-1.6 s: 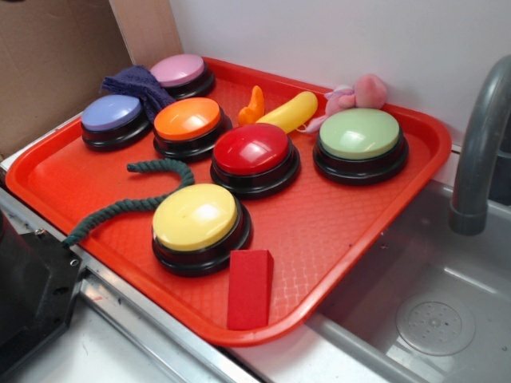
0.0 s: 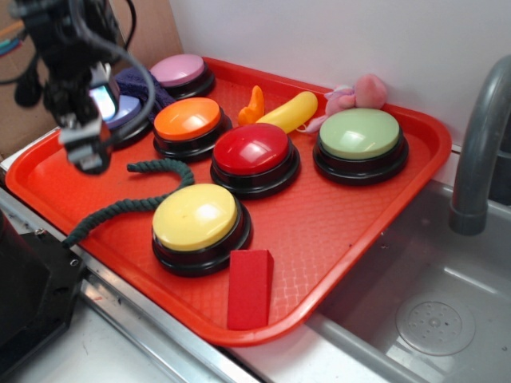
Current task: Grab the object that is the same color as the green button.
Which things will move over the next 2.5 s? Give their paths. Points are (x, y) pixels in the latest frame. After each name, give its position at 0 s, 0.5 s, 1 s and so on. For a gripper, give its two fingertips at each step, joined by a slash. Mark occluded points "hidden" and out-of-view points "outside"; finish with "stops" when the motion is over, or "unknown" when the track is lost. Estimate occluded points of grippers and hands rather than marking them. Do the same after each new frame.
dark green rope: (141, 199) (141, 199) (141, 199) (141, 199) (142, 197) (130, 181)
robot's right gripper: (116, 114)/(113, 153) (130, 156)/(124, 199) (135, 186)/(133, 228) (142, 191)/(144, 224) (141, 198)/(143, 214) (123, 196)/(128, 206)

